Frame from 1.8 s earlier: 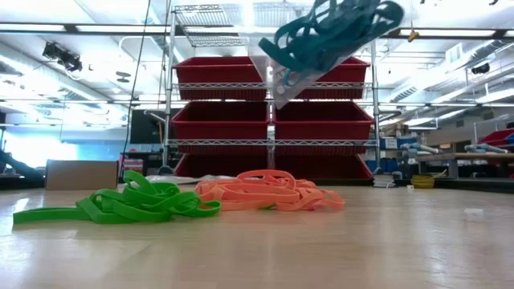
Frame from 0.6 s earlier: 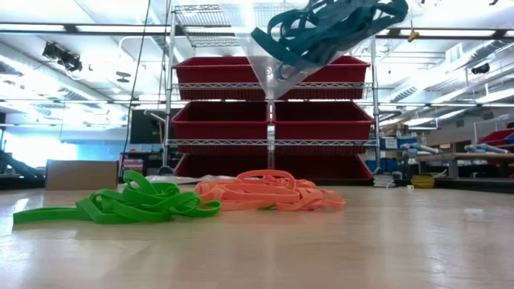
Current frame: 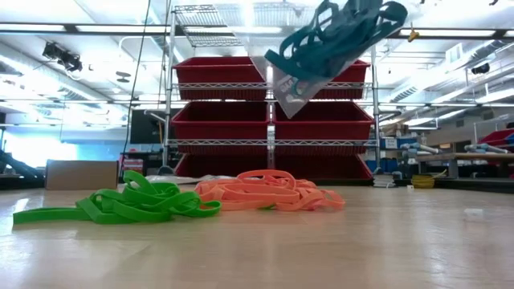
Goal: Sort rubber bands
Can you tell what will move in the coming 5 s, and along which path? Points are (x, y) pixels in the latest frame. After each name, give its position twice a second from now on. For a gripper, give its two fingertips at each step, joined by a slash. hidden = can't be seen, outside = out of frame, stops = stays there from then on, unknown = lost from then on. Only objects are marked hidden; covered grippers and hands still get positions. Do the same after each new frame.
clear plastic bag of blue rubber bands: (316, 28) (315, 34) (314, 40) (310, 68) (305, 101) (317, 102) (335, 143) (343, 159) (360, 162) (368, 157) (371, 160)
robot's right gripper: outside outside outside outside (307, 50)/(307, 50) (323, 64)/(323, 64) (344, 107)/(344, 107) (365, 136)/(365, 136) (391, 150)/(391, 150) (391, 128)/(391, 128) (384, 119)/(384, 119)

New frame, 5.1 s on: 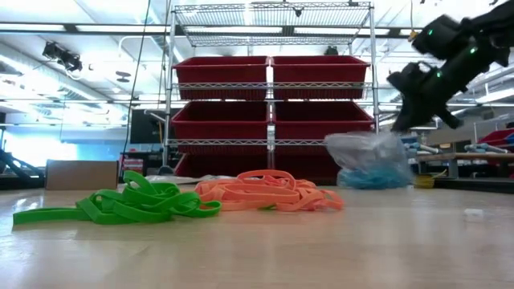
clear plastic bag of blue rubber bands: (371, 161) (375, 163) (378, 175) stops
robot's left gripper: outside outside outside outside (161, 26)/(166, 29) (166, 95)/(168, 95) (174, 144)/(176, 145) (164, 177)/(164, 181) (169, 177)/(169, 183) (170, 180)/(171, 188) (173, 170)/(175, 184)
robot's right gripper: (392, 134)/(392, 134) (402, 140)/(404, 141) (403, 128)/(414, 130) (381, 67)/(380, 80) (362, 33)/(357, 49) (338, 58)/(333, 74) (333, 55)/(328, 71) (331, 50)/(326, 66) (336, 44)/(329, 61) stops

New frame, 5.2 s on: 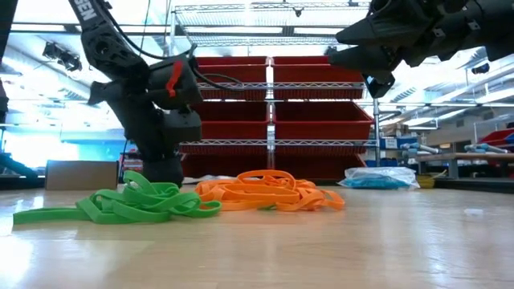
empty clear plastic bag: (186, 180) (188, 180) (190, 159) (226, 69) (265, 2) hidden hidden hidden hidden hidden hidden
robot's left gripper: (175, 180)/(176, 194) (180, 184)/(180, 185) (204, 147)/(204, 148) (229, 36)/(229, 36) outside outside outside outside outside outside outside
robot's right gripper: (337, 39)/(330, 57) (338, 36)/(331, 54) (340, 23)/(332, 44) (334, 15)/(327, 33) outside outside outside outside outside outside outside

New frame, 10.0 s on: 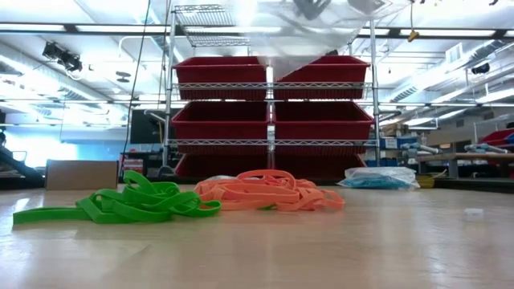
empty clear plastic bag: (305, 12) (292, 5) (269, 7) (253, 5) (240, 2) (238, 2) (232, 18) (229, 29) (230, 34) (231, 39) (227, 47)
robot's right gripper: outside outside outside outside outside outside (288, 22)/(288, 22) outside outside (293, 3)/(293, 3) outside

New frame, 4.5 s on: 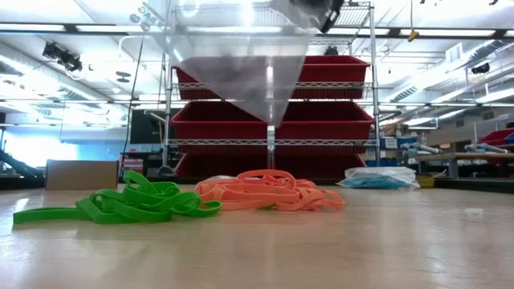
empty clear plastic bag: (231, 39) (227, 47) (222, 56) (219, 54) (217, 50) (216, 46) (215, 42) (216, 42) (235, 79) (229, 80) (262, 82)
robot's left gripper: outside outside outside outside outside (227, 5)/(227, 5) outside outside outside outside (132, 12)/(128, 2)
robot's right gripper: (293, 3)/(293, 3) outside (269, 17)/(269, 17) (268, 5)/(268, 5) (267, 0)/(267, 0) (255, 12)/(255, 12) (251, 17)/(251, 17) (247, 18)/(247, 18) (270, 60)/(270, 60) (267, 59)/(267, 59) (291, 65)/(291, 65)

